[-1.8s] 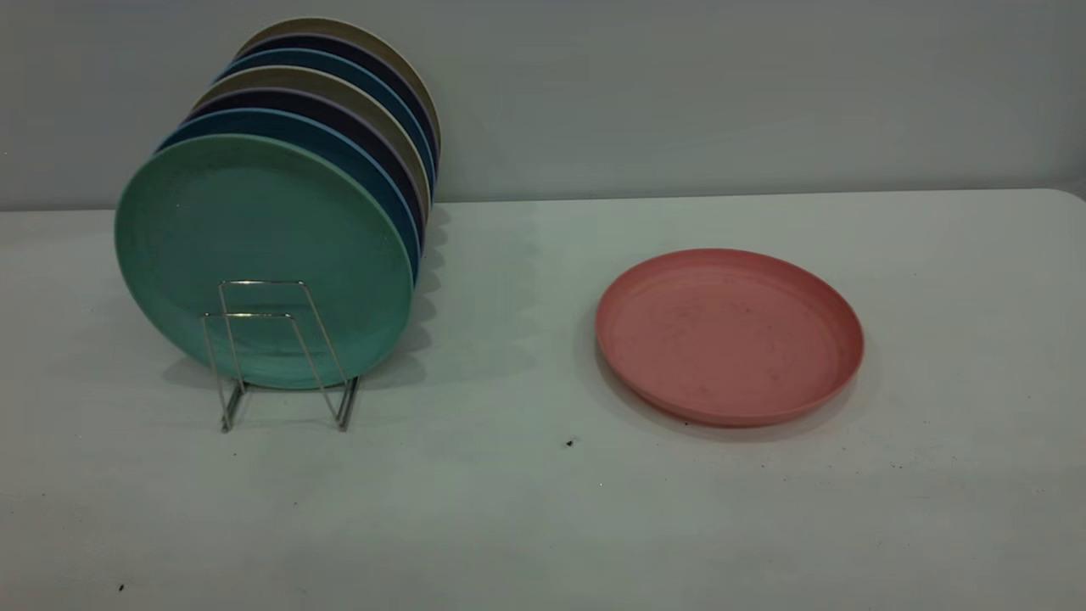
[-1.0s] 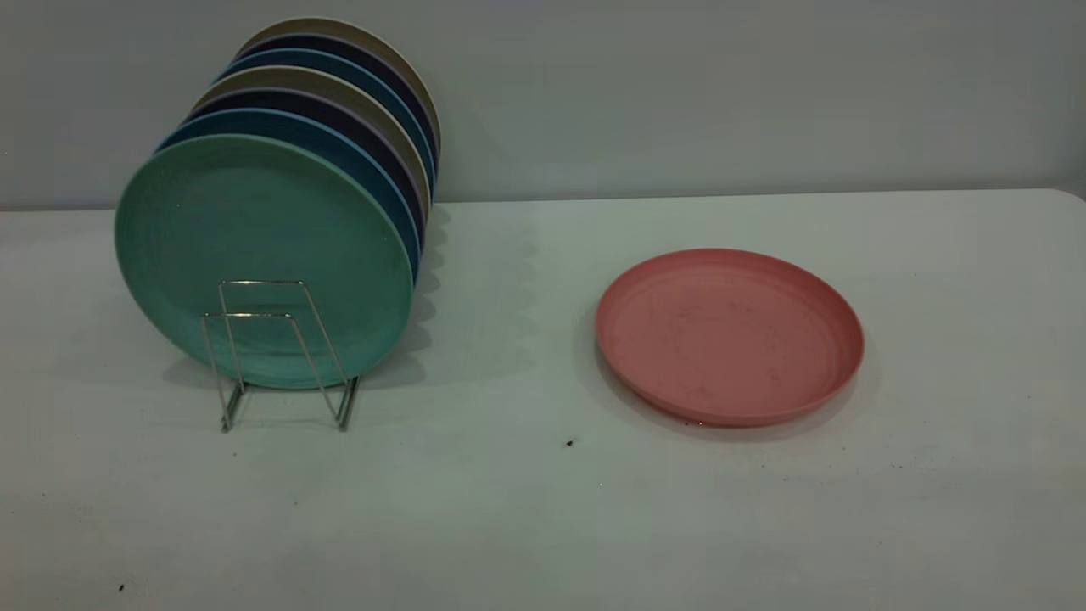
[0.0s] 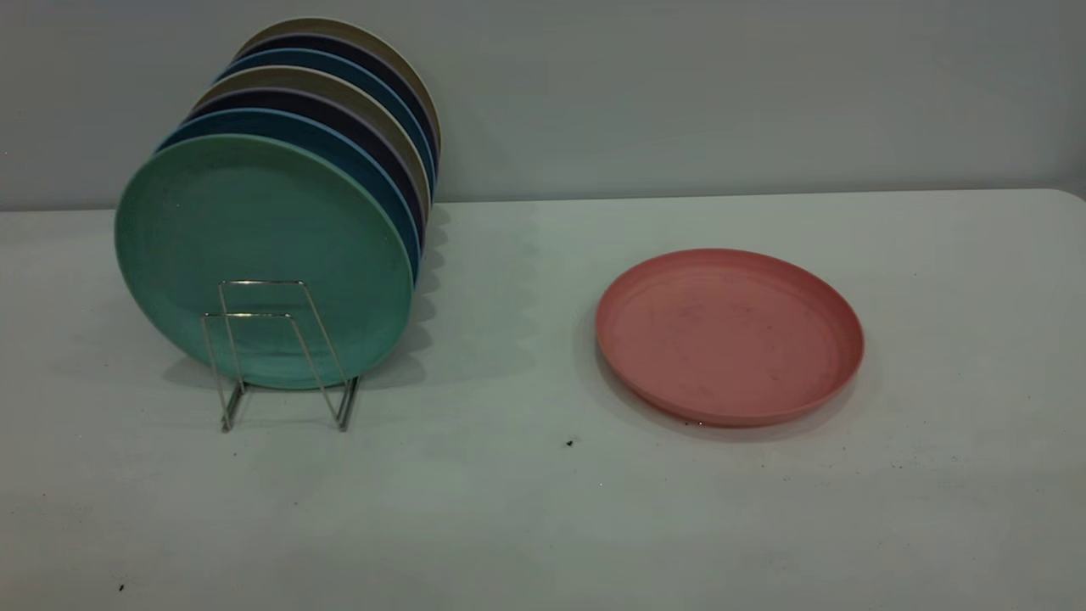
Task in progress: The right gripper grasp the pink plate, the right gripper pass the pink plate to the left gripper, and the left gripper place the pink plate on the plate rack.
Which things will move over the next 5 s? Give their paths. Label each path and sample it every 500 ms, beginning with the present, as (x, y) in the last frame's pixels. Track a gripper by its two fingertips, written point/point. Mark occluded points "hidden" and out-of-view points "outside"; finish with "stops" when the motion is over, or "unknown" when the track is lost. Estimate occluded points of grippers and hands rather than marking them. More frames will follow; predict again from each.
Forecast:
pink plate: (730, 336) (730, 336) (730, 336) (730, 336) (730, 336) (730, 336) (726, 339) (723, 342) (740, 345) (749, 339) (675, 332)
robot's left gripper: outside outside outside (10, 215)/(57, 182) (125, 181)/(171, 140) (137, 201)/(181, 158) (133, 191)/(180, 150) (131, 185)/(178, 147) (132, 188)/(179, 148) (203, 220)/(245, 172) (301, 272)/(335, 224)
robot's right gripper: outside outside outside (920, 226)/(962, 237) (864, 249)/(898, 264) (885, 290)/(914, 306) (858, 336)/(885, 354) (810, 331)/(836, 349) (827, 344)/(829, 345) (848, 332)/(849, 332) (776, 340)/(777, 340)

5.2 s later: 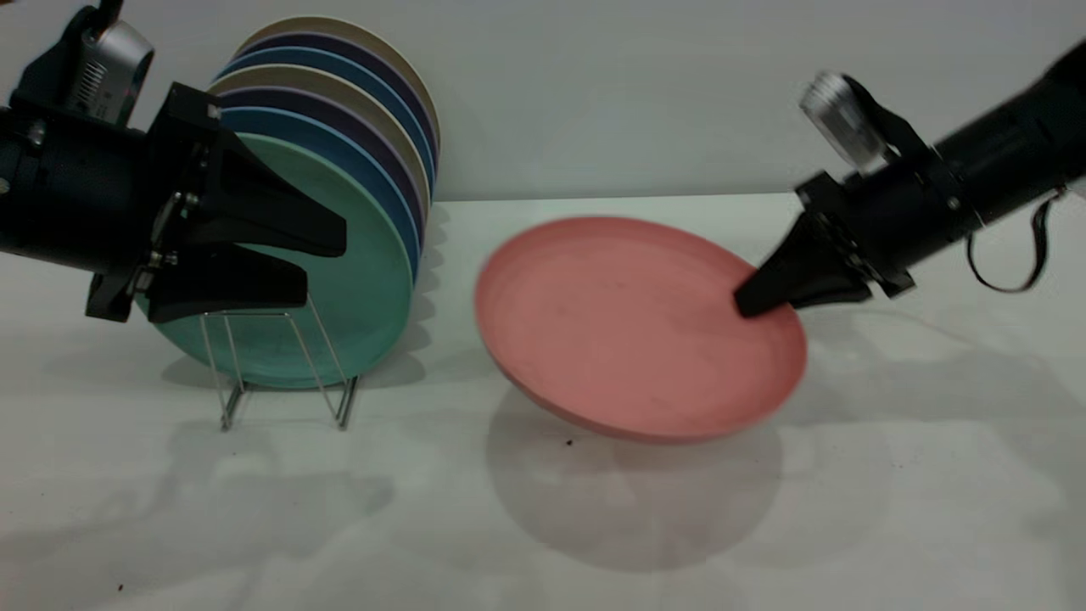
pink plate: (640, 329) (555, 329) (482, 307) (381, 299) (362, 288) (272, 258) (182, 229) (160, 198) (150, 167) (139, 135) (161, 131)
robot's left gripper: (309, 286)/(342, 239) (312, 269)/(344, 221) (312, 269)/(344, 221) (322, 265)/(332, 250) (312, 275)/(321, 264) (290, 258)/(300, 251) (170, 170)/(182, 168) (140, 94)/(142, 101) (167, 77)/(158, 90) (160, 41)/(154, 56) (192, 18)/(186, 34)
robot's right gripper: (742, 305)/(743, 306) (667, 300)/(668, 301) (610, 289)/(611, 289) (519, 263)/(520, 265) (533, 214)/(553, 248) (773, 223)/(791, 259) (937, 293)/(959, 302) (970, 297)/(995, 305) (965, 287)/(991, 294) (958, 279)/(984, 286) (957, 278)/(984, 285)

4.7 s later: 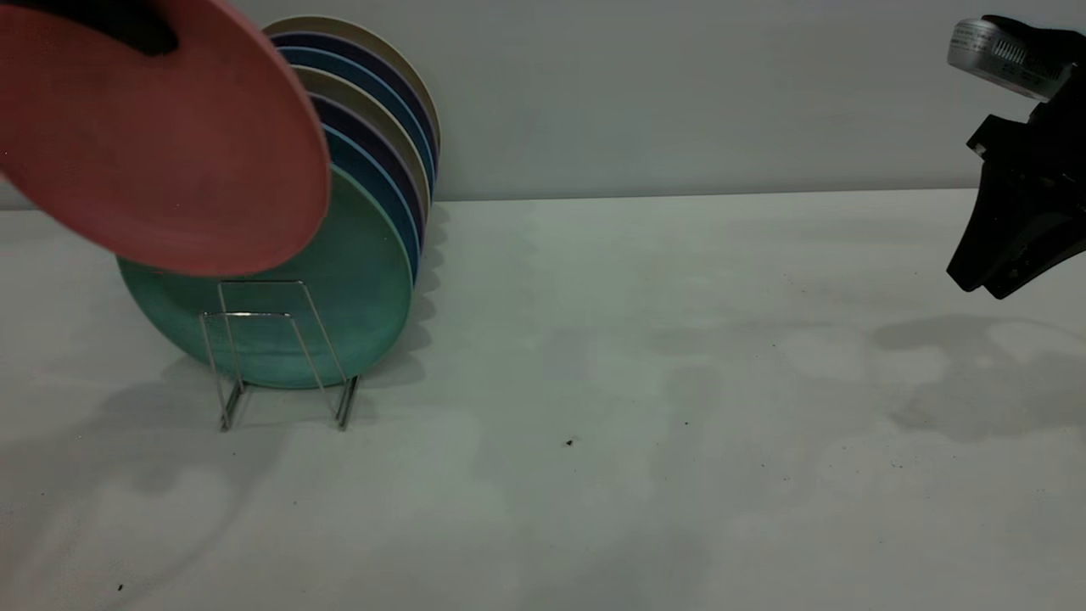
pink plate: (153, 119) (167, 140) (192, 181) (213, 232) (225, 273) (241, 285) (248, 291) stops
robot's left gripper: (183, 24)/(177, 39) (205, 50)/(199, 64) (230, 102)/(225, 115) (247, 136)/(243, 149) (250, 131)/(239, 163) (244, 124)/(240, 164) (184, 19)/(215, 48) outside outside outside outside
robot's right gripper: (957, 278)/(984, 285) (957, 278)/(984, 285) (957, 278)/(984, 285) (957, 278)/(984, 285) (957, 278)/(984, 285) (957, 278)/(984, 285) (958, 280)/(984, 287) (1076, 204)/outside outside outside outside

